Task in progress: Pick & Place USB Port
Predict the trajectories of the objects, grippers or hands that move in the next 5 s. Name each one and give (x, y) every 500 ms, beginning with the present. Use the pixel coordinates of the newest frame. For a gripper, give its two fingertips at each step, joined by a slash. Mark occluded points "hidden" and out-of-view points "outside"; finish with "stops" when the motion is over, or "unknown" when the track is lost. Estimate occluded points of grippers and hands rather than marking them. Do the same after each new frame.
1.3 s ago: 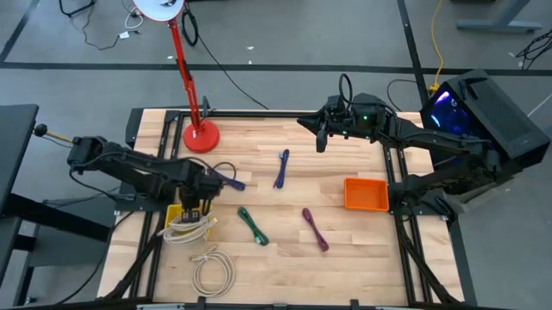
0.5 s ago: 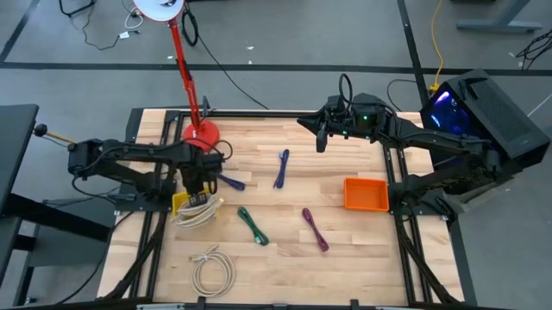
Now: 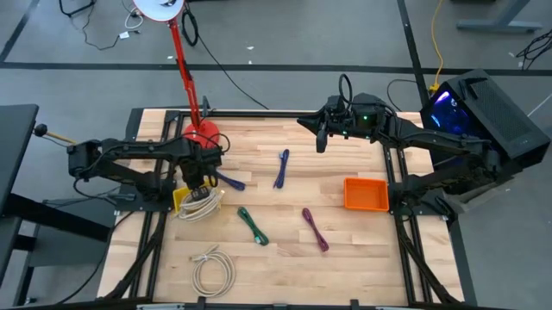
blue bundled cable: (281, 169) (281, 169) (281, 169) (281, 169) (281, 169) (281, 169) (281, 169) (281, 169) (281, 169) (284, 170) (294, 138)
robot's left gripper: (195, 184)/(196, 184) (196, 183)/(197, 186) (196, 182)/(198, 187) (199, 171)/(201, 177) (200, 161)/(203, 168) (237, 139)/(241, 143) (265, 161)/(269, 164) (274, 174)/(279, 177) (276, 175)/(281, 178) (276, 188)/(277, 188) (289, 160)/(290, 160)
robot's right gripper: (297, 120)/(299, 117) (298, 122)/(299, 119) (298, 122)/(299, 119) (298, 122)/(299, 119) (298, 126)/(300, 123) (289, 140)/(291, 137) (295, 120)/(296, 117) (306, 118)/(307, 115) (306, 119)/(307, 116) (306, 120)/(307, 117) (311, 113)/(313, 110)

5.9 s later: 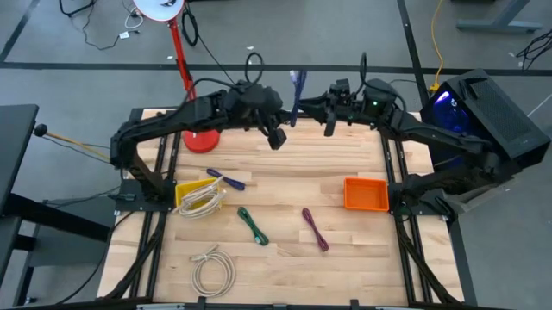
blue bundled cable: (297, 98) (304, 96) (305, 96) (318, 118) (351, 157) (369, 179) (371, 193) stops
robot's left gripper: (291, 115)/(291, 116) (294, 111)/(294, 112) (293, 111)/(295, 115) (278, 100)/(284, 110) (260, 98)/(266, 108) (254, 105)/(259, 115) (255, 104)/(260, 114) (255, 103)/(261, 113) (255, 103)/(261, 113) (242, 128)/(244, 139) (239, 162)/(236, 172)
robot's right gripper: (299, 105)/(300, 102) (297, 100)/(298, 95) (300, 96)/(300, 96) (304, 114)/(305, 113) (354, 168)/(354, 167) (373, 186)/(373, 186) (371, 196)/(371, 195) (370, 197)/(371, 195) (367, 193)/(369, 190) (339, 165)/(341, 162) (326, 151)/(328, 147)

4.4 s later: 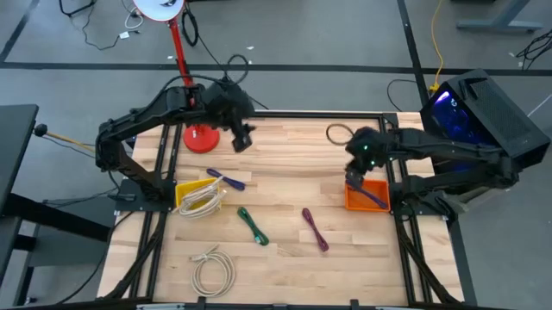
blue bundled cable: (226, 179) (226, 179) (226, 179) (226, 179) (226, 179) (228, 180) hidden (287, 119) (300, 119) (309, 125) (310, 126)
robot's left gripper: (252, 117)/(256, 128) (243, 155)/(242, 164) (235, 179)/(232, 187) (245, 177)/(242, 186) (241, 183)/(238, 192) (243, 188)/(243, 189) (268, 153)/(268, 154) (290, 98)/(290, 99) (310, 109)/(310, 109) (315, 114)/(315, 115) (316, 113)/(316, 114)
robot's right gripper: (346, 172)/(348, 169) (325, 150)/(327, 147) (324, 149)/(326, 145) (322, 146)/(324, 143) (321, 145)/(323, 142) (321, 145)/(323, 142) (323, 143)/(324, 140) (322, 138)/(323, 134) (317, 131)/(318, 128) (314, 127)/(316, 121) (313, 131)/(316, 120)

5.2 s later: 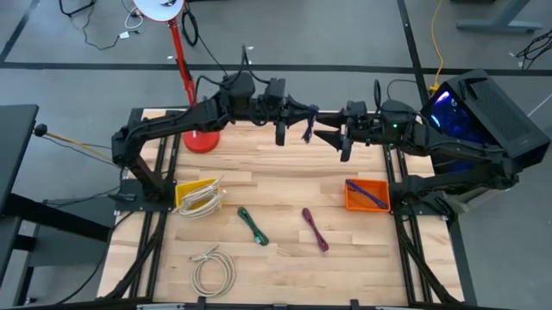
blue bundled cable: (310, 124) (310, 121) (316, 125) (317, 124) (330, 132) (359, 166) (364, 184) (367, 192) stops
robot's left gripper: (315, 110)/(315, 111) (315, 110)/(315, 110) (320, 113)/(320, 114) (319, 115)/(319, 118) (307, 102)/(310, 112) (302, 103)/(305, 112) (302, 112)/(304, 121) (302, 113)/(305, 122) (302, 113)/(304, 123) (300, 123)/(301, 132) (260, 186)/(256, 197)
robot's right gripper: (314, 131)/(316, 120) (314, 129)/(316, 118) (307, 126)/(308, 123) (308, 123)/(308, 122) (323, 129)/(324, 129) (357, 171)/(357, 170) (368, 189)/(368, 188) (367, 197)/(368, 196) (363, 200)/(369, 193) (353, 180)/(358, 172) (324, 141)/(327, 133)

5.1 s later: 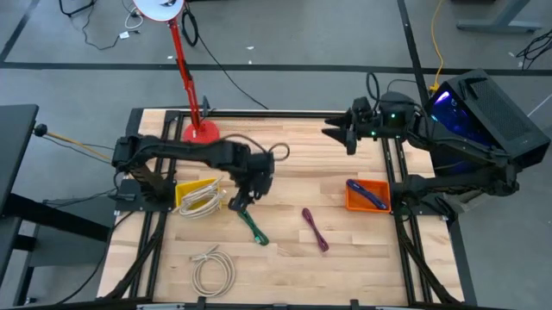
green bundled cable: (253, 226) (253, 226) (253, 226) (266, 205) (280, 183) (290, 116) (304, 109) (316, 115) (316, 116) stops
robot's left gripper: (259, 191)/(254, 201) (256, 207)/(249, 217) (255, 218)/(248, 228) (253, 224)/(252, 225) (272, 193)/(271, 194) (284, 116)/(284, 116) (301, 116)/(301, 117) (314, 124)/(314, 125) (312, 121)/(312, 121) (312, 119)/(312, 120) (318, 128)/(319, 129)
robot's right gripper: (322, 132)/(325, 124) (318, 127)/(320, 121) (313, 133)/(314, 126) (312, 133)/(314, 126) (313, 133)/(316, 126) (315, 135)/(318, 128) (313, 122)/(316, 114) (314, 121)/(316, 113) (314, 123)/(316, 116) (315, 122)/(316, 115) (316, 117)/(316, 117)

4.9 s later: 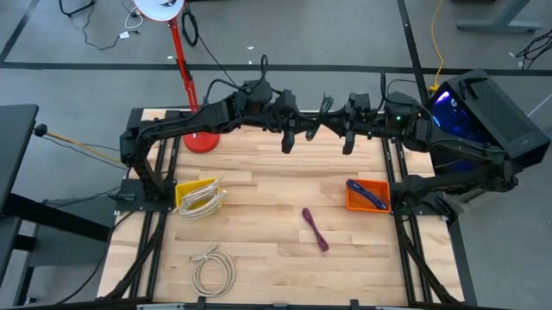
green bundled cable: (320, 117) (318, 118) (338, 144) (358, 169) (378, 195) (371, 191) stops
robot's left gripper: (319, 128)/(319, 129) (317, 122)/(318, 129) (298, 115)/(301, 125) (294, 125)/(297, 135) stops
robot's right gripper: (316, 117)/(316, 116) (316, 117)/(316, 117) (338, 130)/(338, 130) (369, 170)/(369, 170) (373, 193)/(373, 193) (366, 191)/(366, 191) (364, 192)/(366, 189) (361, 189)/(363, 187) (367, 190)/(369, 187) (367, 188)/(369, 185) (365, 194)/(368, 190)

